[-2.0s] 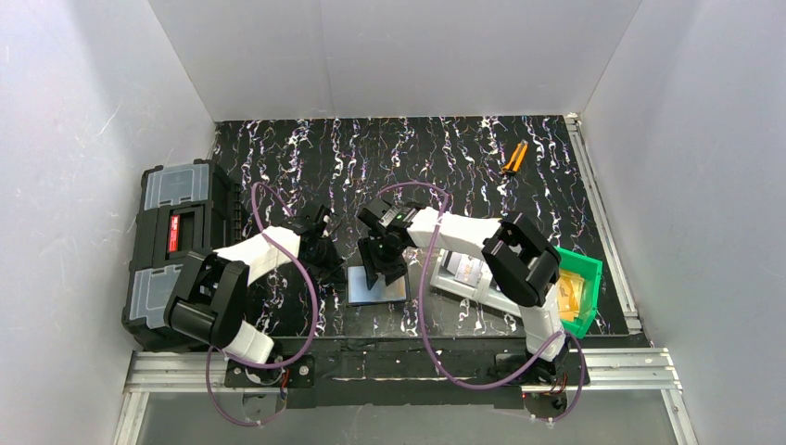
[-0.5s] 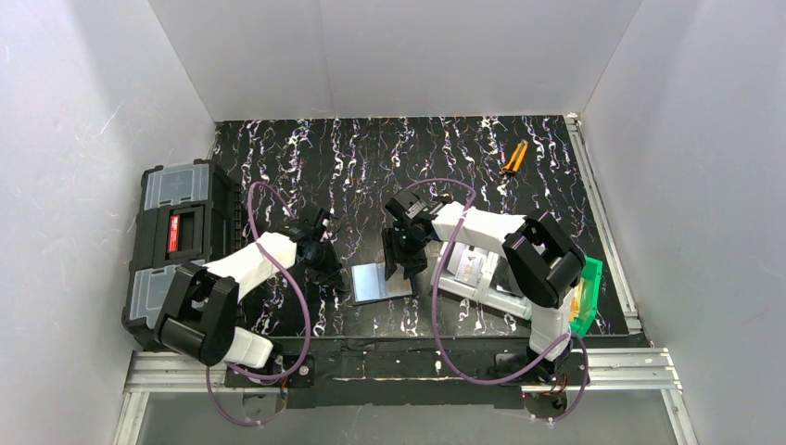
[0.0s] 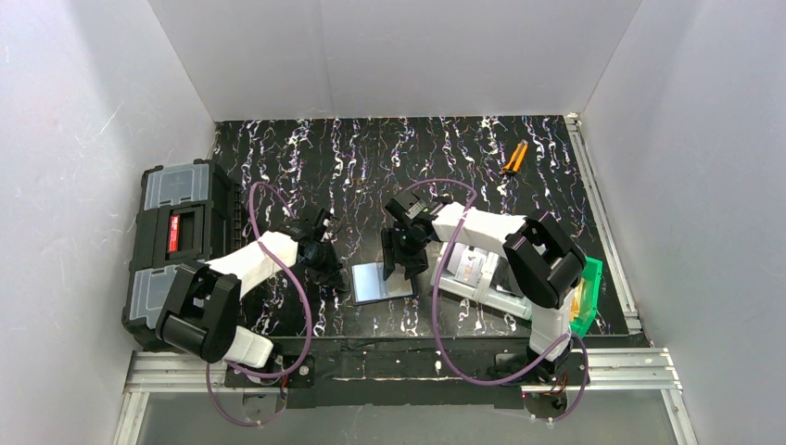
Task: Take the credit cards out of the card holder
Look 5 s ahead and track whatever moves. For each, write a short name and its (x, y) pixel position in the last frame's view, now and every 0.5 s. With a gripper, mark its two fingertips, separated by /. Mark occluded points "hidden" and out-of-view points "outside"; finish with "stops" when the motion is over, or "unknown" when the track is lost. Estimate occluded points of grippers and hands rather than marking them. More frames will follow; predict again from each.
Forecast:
robot's left gripper: (343, 282)/(343, 282) (343, 283)/(343, 283) (343, 283)/(343, 283) (344, 283)/(344, 283) (344, 285)/(344, 285) (346, 285)/(346, 285) (347, 285)/(347, 285) (347, 285)/(347, 285) (349, 283)/(349, 283) (345, 281)/(347, 281) (375, 266)/(389, 266)
robot's right gripper: (385, 276)/(406, 277) (390, 278)/(411, 279) (389, 279)/(411, 279) (387, 282)/(408, 282) (381, 282)/(402, 282) (371, 283)/(399, 282) (366, 281)/(391, 281) (375, 278)/(401, 278) (365, 283)/(390, 285) (367, 277)/(391, 282) (406, 242)/(430, 249)

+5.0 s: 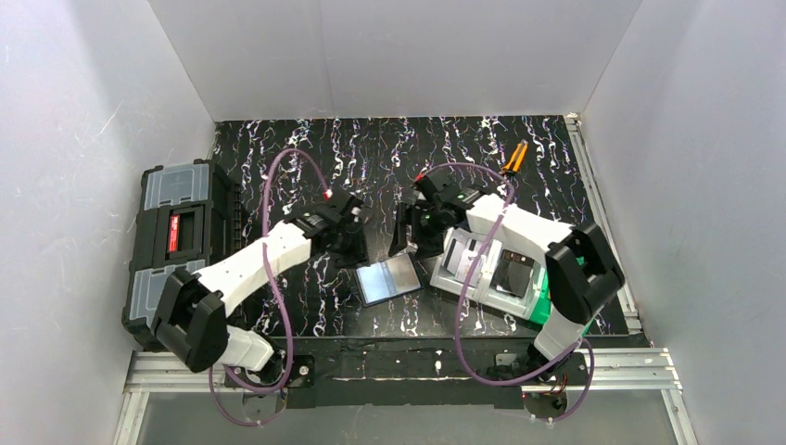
green bin: (565, 293) (565, 293) (565, 293) (565, 293) (559, 293) (550, 292) (569, 293) (578, 294) stops
robot's left gripper: (359, 264)/(368, 262) (387, 272)/(406, 275) (399, 273)/(407, 275) (398, 276)/(398, 276) (385, 282)/(385, 282) (384, 282)/(384, 282) (383, 282)/(383, 282) (381, 283)/(381, 283) stops
robot's right gripper: (390, 252)/(414, 258) (430, 229)/(454, 238) (435, 231)/(459, 240) (433, 240)/(457, 248) (415, 254)/(437, 259) (408, 266)/(420, 267) (435, 251)/(453, 256) (404, 265)/(413, 267) (389, 271)/(399, 273) (383, 271)/(392, 273) (383, 274)/(385, 275)

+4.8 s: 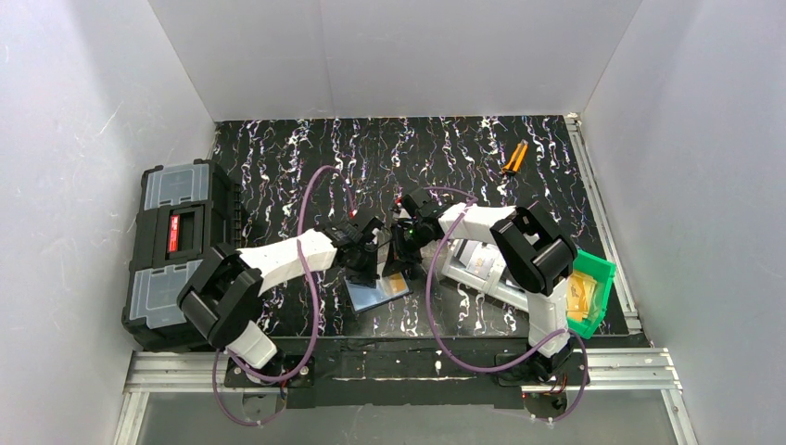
robot's left gripper: (375, 284)/(375, 284) (355, 280)/(355, 280) (346, 290)/(346, 290) (341, 267)/(341, 267) (345, 270)/(345, 270) (373, 273)/(378, 272) (379, 282)/(382, 280) (379, 287)/(383, 286) (382, 288)/(385, 286) (381, 288)/(381, 288) (372, 287)/(372, 287)
robot's right gripper: (384, 274)/(384, 274) (382, 271)/(382, 271) (365, 276)/(365, 276) (354, 278)/(365, 281) (347, 268)/(369, 273) (394, 267)/(411, 270) (399, 282)/(409, 282) (401, 288)/(405, 288) (400, 295)/(403, 295) (401, 296)/(403, 296) (396, 297)/(397, 298)

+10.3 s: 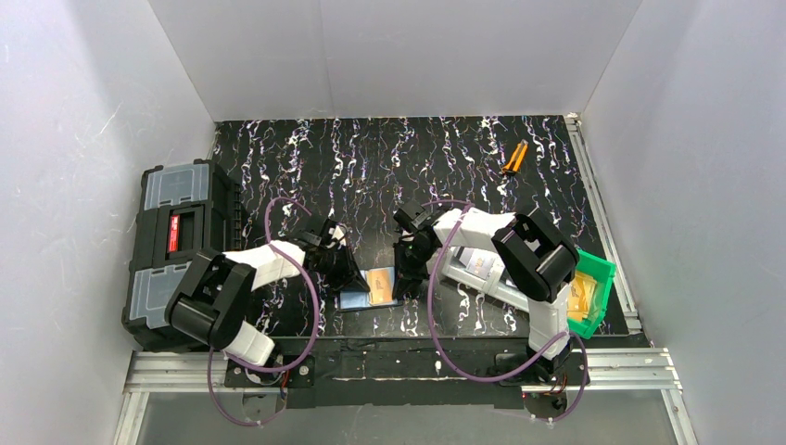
orange credit card: (381, 286) (380, 286) (381, 286) (381, 285) (378, 284) (365, 285) (350, 273) (369, 245) (386, 218) (390, 210) (419, 216)
robot's left gripper: (369, 289)/(369, 289) (362, 288)/(362, 288) (365, 283)/(368, 281) (371, 281)/(374, 280) (371, 279)/(371, 279) (353, 278)/(353, 278) (345, 261)/(345, 261) (364, 228)/(364, 228) (378, 207)/(378, 207) (376, 216)/(383, 205) (365, 233)/(385, 220)
robot's right gripper: (393, 296)/(396, 297) (395, 297)/(396, 297) (395, 297)/(395, 297) (395, 297)/(395, 297) (395, 297)/(395, 297) (395, 297)/(395, 297) (380, 279)/(406, 283) (386, 223)/(409, 232) (387, 219)/(398, 226) (394, 219)/(394, 219) (464, 234)/(464, 234)

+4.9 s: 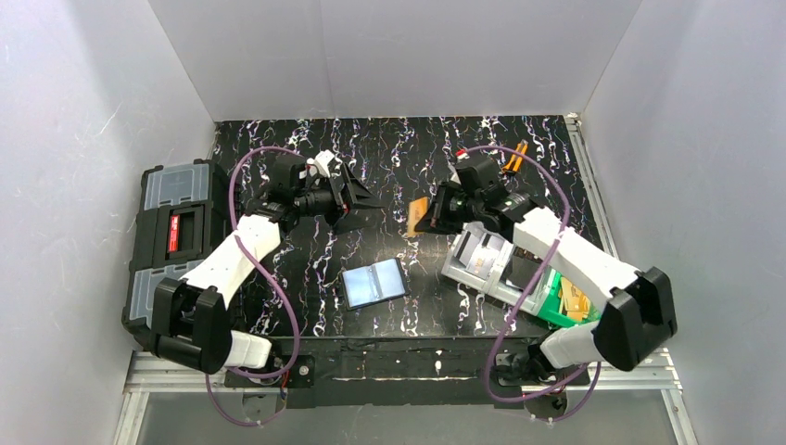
orange credit card: (419, 216) hidden hidden (575, 294) stops
robot's left gripper: (368, 220)/(382, 205) (367, 239)/(388, 227) (371, 242)/(392, 231) (372, 242)/(393, 231) (371, 243)/(393, 232) (355, 248)/(381, 238) (340, 270)/(370, 261) (373, 277)/(400, 279) (374, 278)/(399, 283) (382, 281)/(387, 282) (381, 281)/(381, 281)
robot's right gripper: (417, 226)/(417, 226) (508, 248)/(508, 248) (566, 272)/(566, 272) (577, 287)/(577, 287) (556, 261)/(586, 284) (494, 217)/(529, 235) (436, 229)/(471, 239) (446, 224)/(480, 235) (448, 227)/(481, 239) (444, 229)/(476, 241) (419, 243)/(446, 251)

